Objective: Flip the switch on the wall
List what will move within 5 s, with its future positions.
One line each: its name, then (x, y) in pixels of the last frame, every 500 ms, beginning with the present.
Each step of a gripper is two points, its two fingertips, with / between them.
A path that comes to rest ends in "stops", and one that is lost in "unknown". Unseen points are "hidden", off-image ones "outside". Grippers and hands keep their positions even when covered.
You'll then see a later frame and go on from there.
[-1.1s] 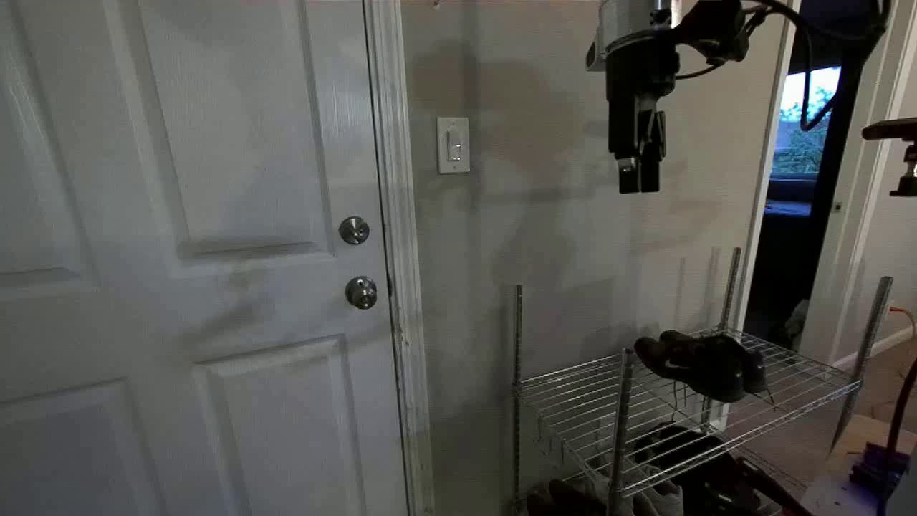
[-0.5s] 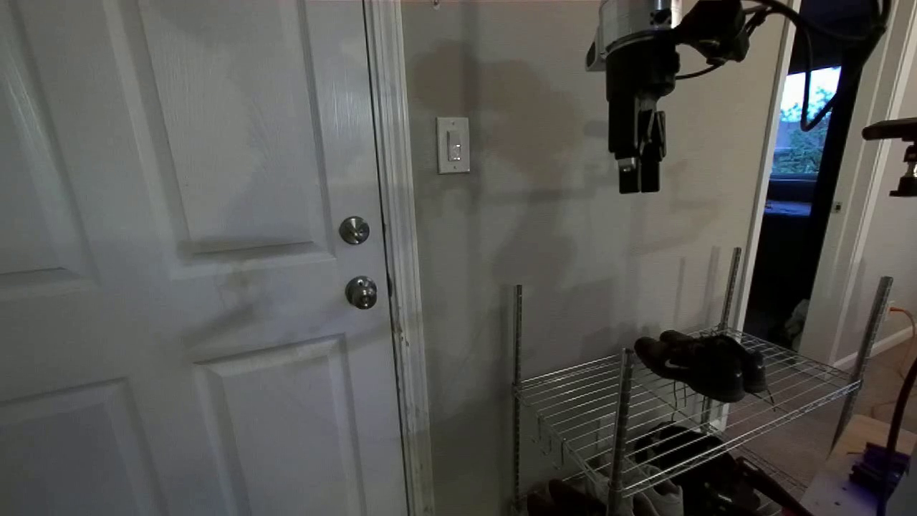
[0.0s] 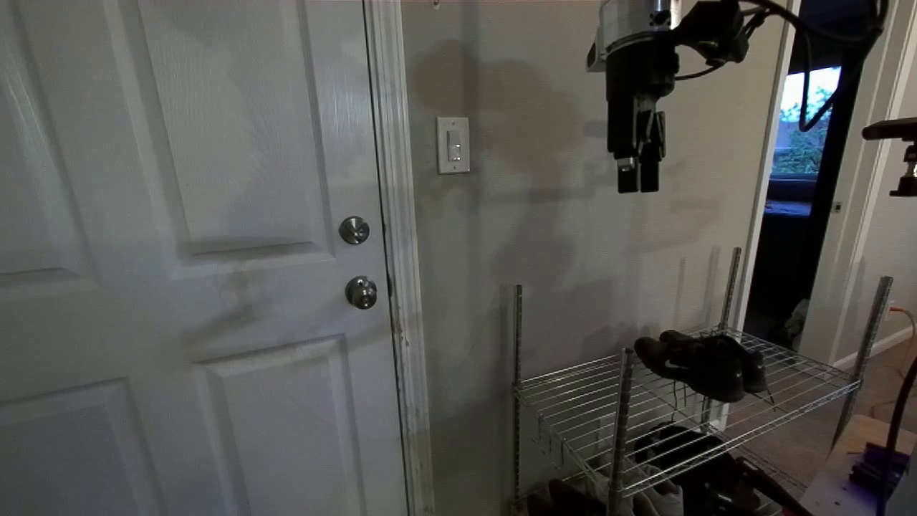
gripper: (650, 192)/(629, 193) (617, 198)/(591, 198) (567, 210)/(538, 212) (533, 193)/(506, 201) (530, 175)/(500, 185) (534, 174)/(502, 184) (532, 175)/(503, 184) (512, 176)/(498, 179) (496, 165)/(496, 165) (482, 152)/(481, 152) (467, 145)/(466, 145)

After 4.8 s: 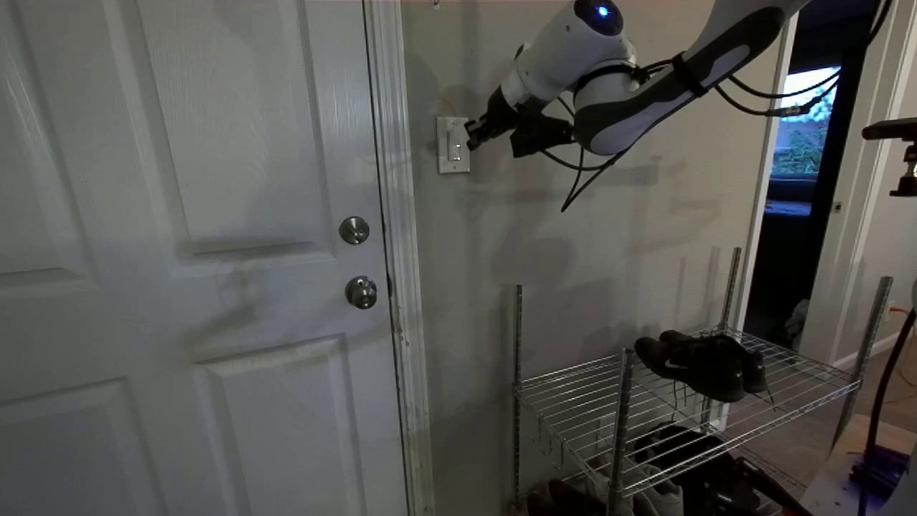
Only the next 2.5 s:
gripper: (472, 146)/(471, 146) (463, 143)/(462, 143) (458, 140)/(457, 140) (457, 130)/(456, 130) (457, 130)/(456, 130) (448, 130)/(447, 130)

